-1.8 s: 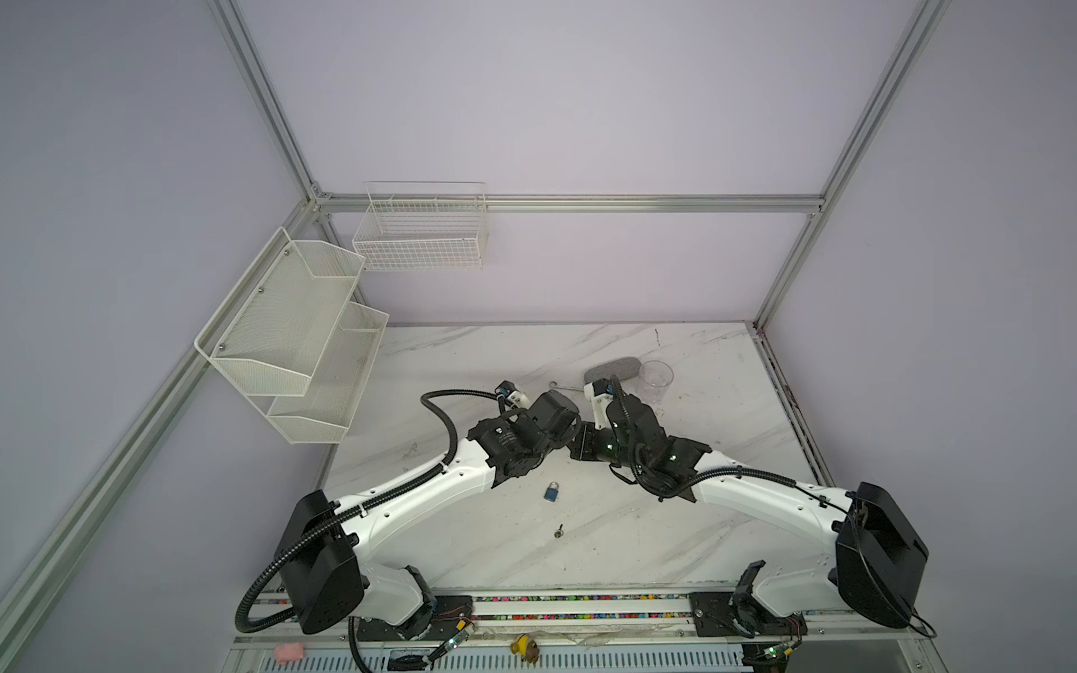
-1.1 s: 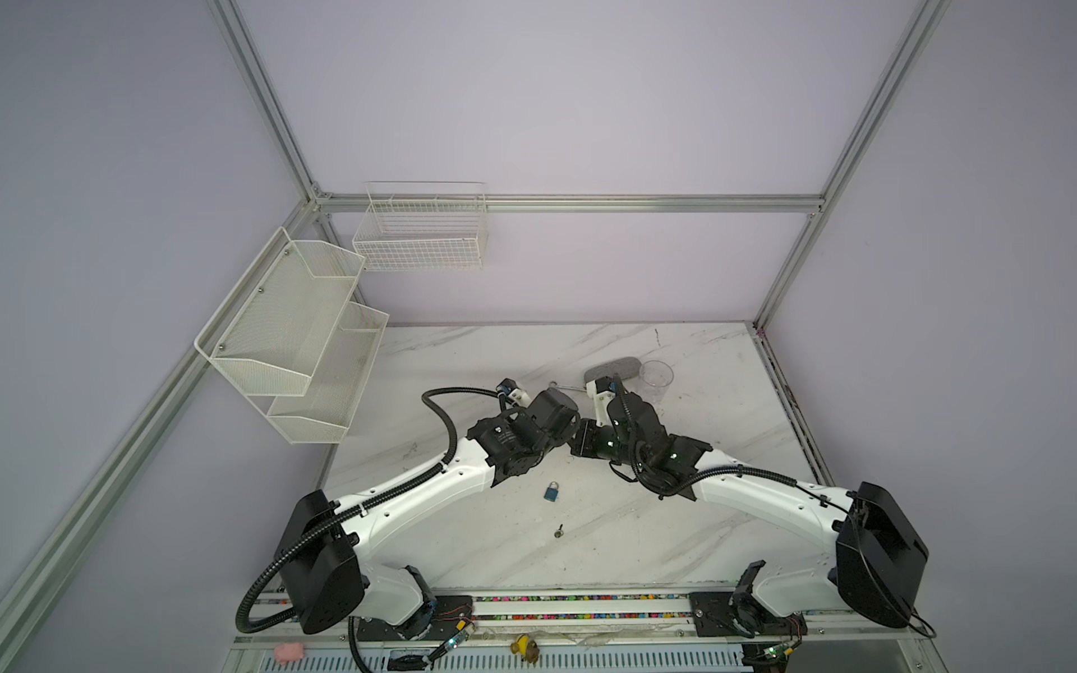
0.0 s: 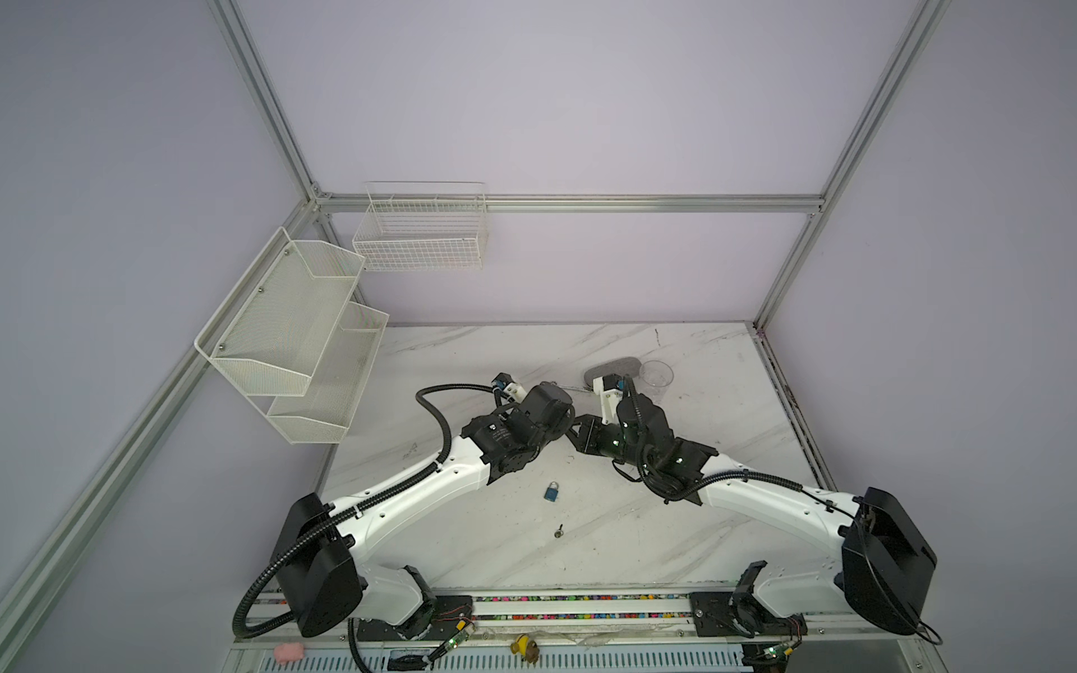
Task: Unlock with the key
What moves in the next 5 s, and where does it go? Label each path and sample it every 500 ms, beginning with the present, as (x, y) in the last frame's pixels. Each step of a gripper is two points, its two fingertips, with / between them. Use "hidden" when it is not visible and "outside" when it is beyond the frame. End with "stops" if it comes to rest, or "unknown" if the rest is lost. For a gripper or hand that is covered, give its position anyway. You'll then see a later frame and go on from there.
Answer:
brass padlock: hidden hidden hidden hidden hidden hidden hidden hidden (544, 402) (528, 397) (526, 417)
robot's left gripper: (549, 415)/(557, 409) (552, 416)/(559, 409) (553, 416)/(560, 409) (552, 411)/(560, 405) (551, 411)/(559, 404) (554, 409)/(561, 402) (550, 409)/(556, 401) (550, 408)/(556, 400) (548, 411)/(554, 404) (525, 398)/(534, 396) (524, 420)/(533, 425)
robot's right gripper: (561, 424)/(566, 425) (563, 423)/(564, 423) (562, 420)/(563, 420) (562, 418)/(566, 418) (562, 414)/(568, 415) (560, 415)/(561, 415) (556, 413)/(557, 414) (554, 414)/(555, 415) (557, 414)/(562, 418) (580, 410)/(593, 412) (580, 401)/(597, 398)

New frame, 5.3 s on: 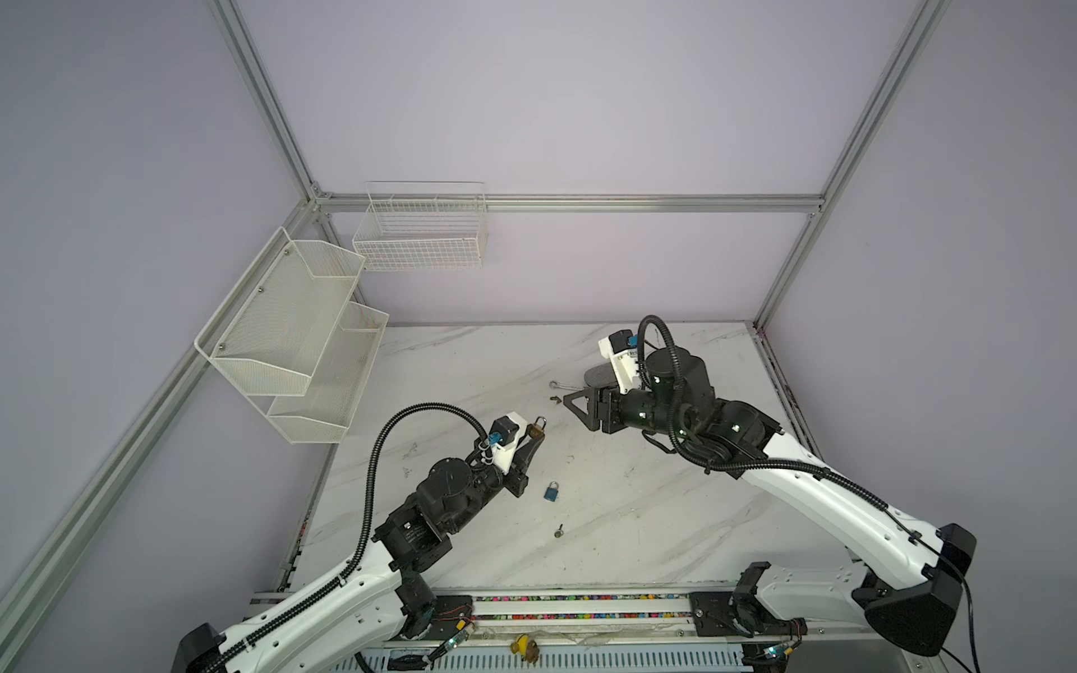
robot's left gripper: (533, 428)/(542, 435) (540, 431)/(548, 438) (540, 431)/(549, 439) (539, 429)/(548, 436) (517, 437)/(527, 442) (488, 472)/(498, 473) (486, 483)/(496, 482) (489, 485)/(499, 485) (487, 483)/(509, 482) (480, 468)/(522, 464) (480, 462)/(522, 455)
robot's right gripper: (564, 401)/(584, 395) (544, 414)/(568, 405) (549, 415)/(575, 406) (555, 417)/(582, 407) (576, 422)/(606, 413) (579, 451)/(606, 446) (572, 458)/(598, 455) (569, 459)/(595, 456) (570, 461)/(596, 458) (560, 493)/(584, 486) (545, 535)/(566, 520)

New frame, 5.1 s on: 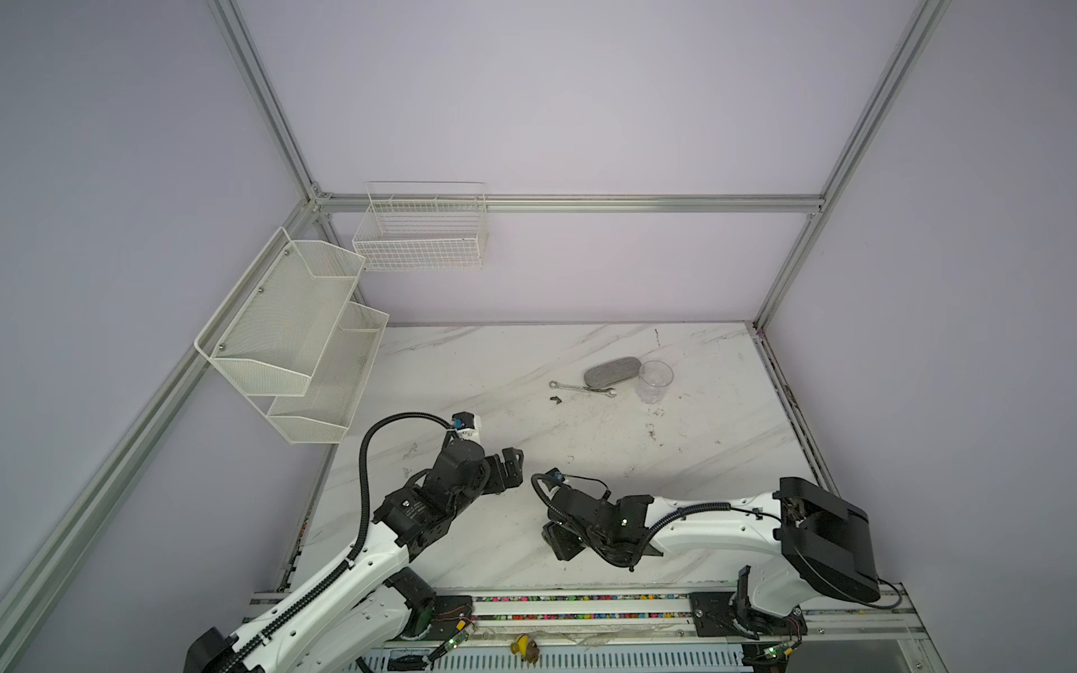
robot's left gripper: (480, 461)/(522, 454) (479, 464)/(519, 454) (479, 464)/(519, 454) (479, 465)/(519, 455) (480, 465)/(519, 455) (484, 459)/(521, 448) (501, 450)/(529, 433) (524, 451)/(544, 427) (540, 446)/(551, 417) (544, 437)/(549, 409) (540, 428)/(542, 410)
robot's right gripper: (544, 534)/(566, 520) (543, 531)/(558, 519) (545, 537)/(557, 527) (550, 538)/(556, 533) (553, 534)/(555, 533) (551, 502)/(552, 502) (564, 471)/(565, 471) (546, 450)/(547, 449) (537, 437)/(538, 437) stops

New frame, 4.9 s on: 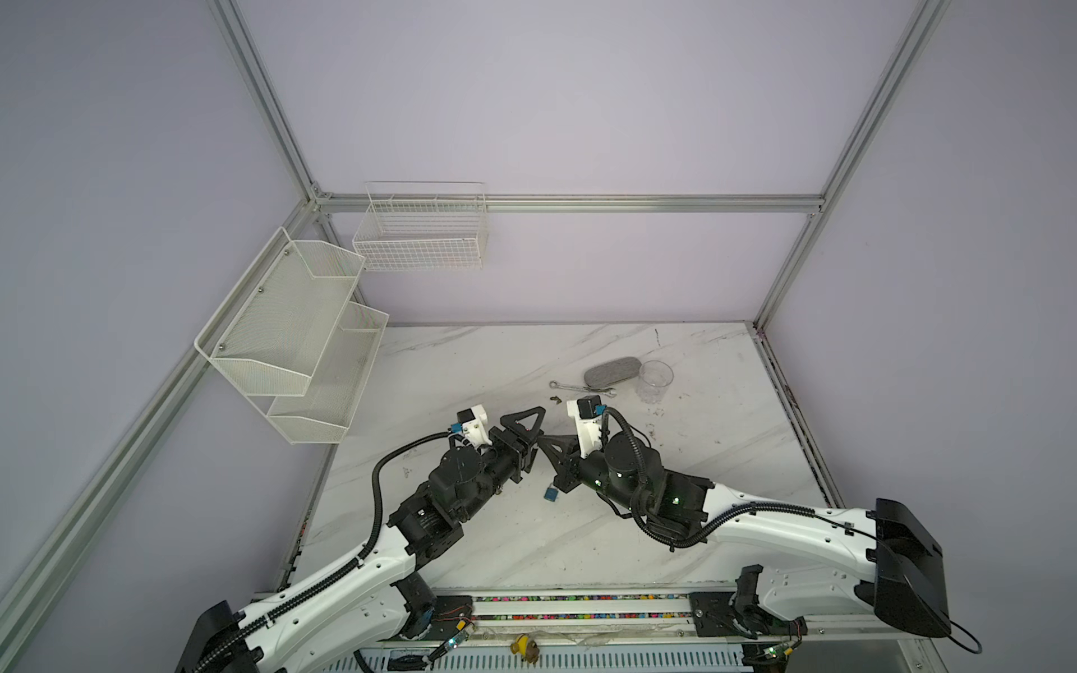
small key with dark head: (540, 446) (542, 446) (542, 444) hidden (549, 437) (551, 433) hidden hidden (560, 436) stops
robot's left gripper: (541, 431)/(544, 410) (537, 424)/(538, 415) (537, 428)/(539, 412) (528, 428)/(530, 404) (511, 424)/(510, 400) (528, 437)/(534, 423) (547, 439)/(552, 431) (550, 436)/(553, 432) (553, 432)/(554, 431) (561, 433)/(561, 433) (545, 434)/(546, 433)
robot's right gripper: (539, 440)/(540, 440) (542, 436)/(543, 436) (538, 433)/(539, 433) (526, 431)/(527, 430) (537, 433)/(538, 433) (553, 422)/(555, 422) (550, 416)/(551, 416) (547, 420)/(548, 419) (552, 419)/(553, 418) (562, 420)/(563, 420) (570, 409)/(584, 404)

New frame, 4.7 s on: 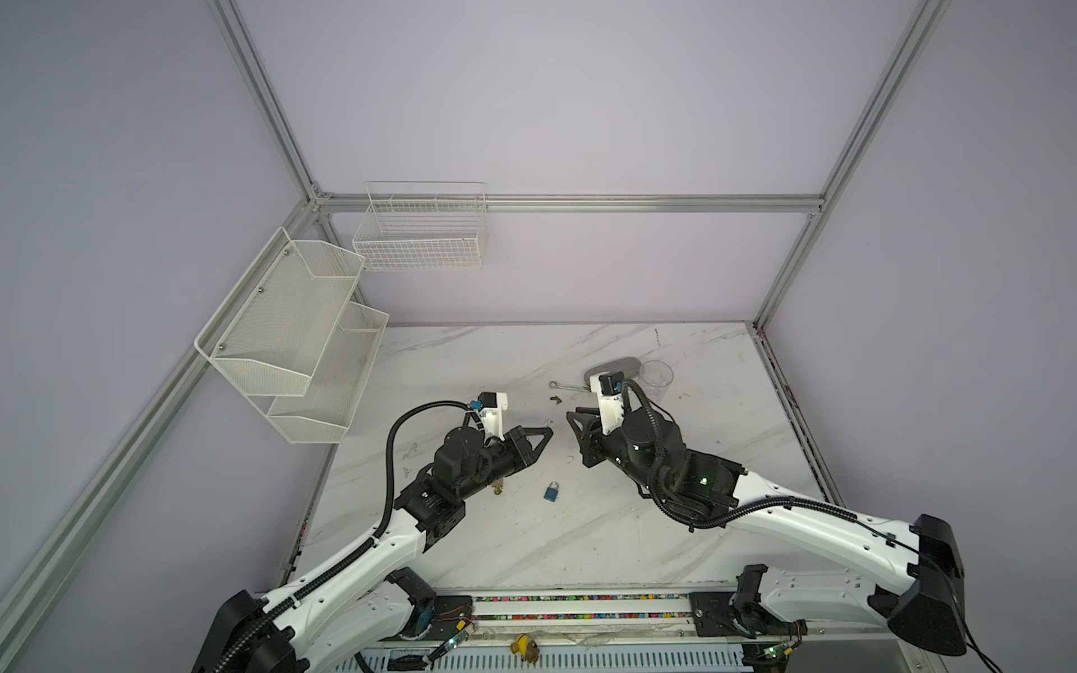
small key with dark head: (552, 434) (558, 435) (564, 436) (570, 436) (574, 428) (576, 421) (581, 412) (592, 391) (582, 395) stops
robot's left gripper: (551, 432)/(551, 432) (552, 429)/(553, 429) (562, 437)/(563, 438) (570, 434)/(571, 435) (574, 430)/(575, 430) (575, 427)/(576, 427) (561, 413)/(573, 419) (553, 399)/(564, 397) (575, 401)/(583, 396) (575, 392)/(579, 388) (576, 392)/(579, 390)
robot's right gripper: (568, 414)/(577, 411) (560, 420)/(574, 412) (568, 416)/(579, 409) (564, 425)/(571, 419) (571, 421)/(575, 418) (574, 417)/(575, 417) (580, 408)/(580, 408) (595, 386)/(595, 386) (583, 393)/(583, 393) stops

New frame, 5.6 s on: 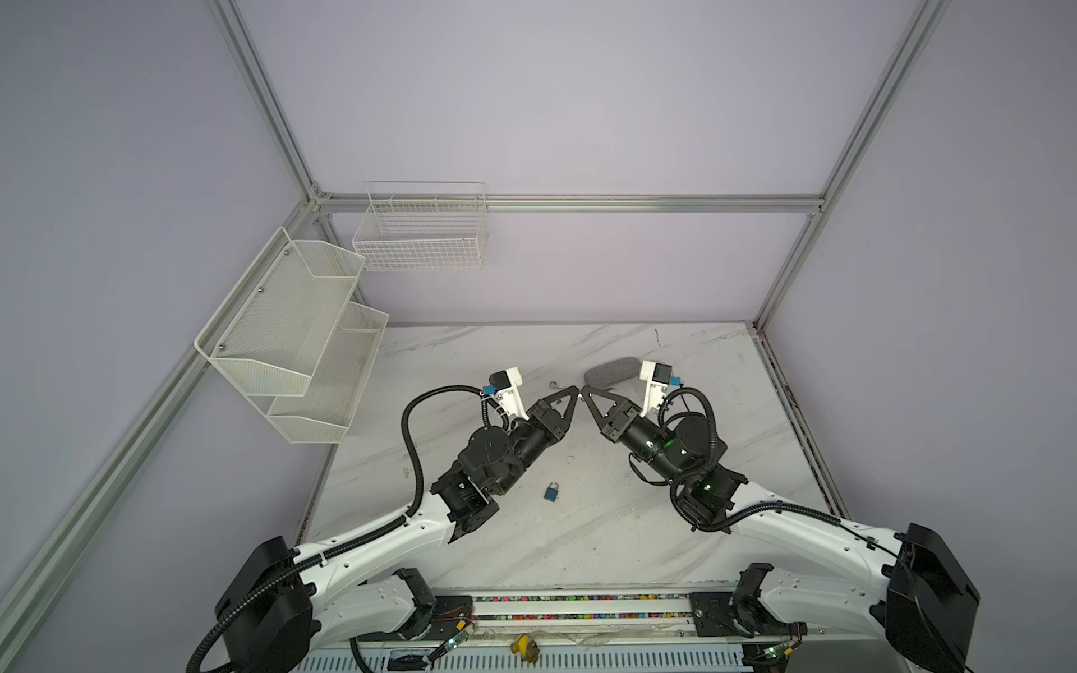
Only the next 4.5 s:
small key with dark head: (581, 392) (577, 397) (566, 409) (563, 421) (568, 424) (572, 422) (572, 422) (574, 421) (579, 417) (595, 419)
robot's left gripper: (577, 391)/(578, 390) (575, 395)/(576, 394) (563, 406)/(564, 406) (558, 415)/(559, 415) (568, 419)/(569, 420) (571, 417)/(572, 417) (571, 415)/(572, 415) (572, 413)/(573, 414) (570, 409)/(576, 410) (539, 407)/(559, 409)
robot's right gripper: (582, 391)/(582, 391) (580, 394)/(583, 395) (580, 401)/(593, 401) (577, 418)/(586, 414) (571, 427)/(576, 424) (573, 428)/(576, 425) (574, 429)/(576, 427) (575, 428)/(576, 427) (578, 425)/(578, 425) (597, 424)/(597, 424)

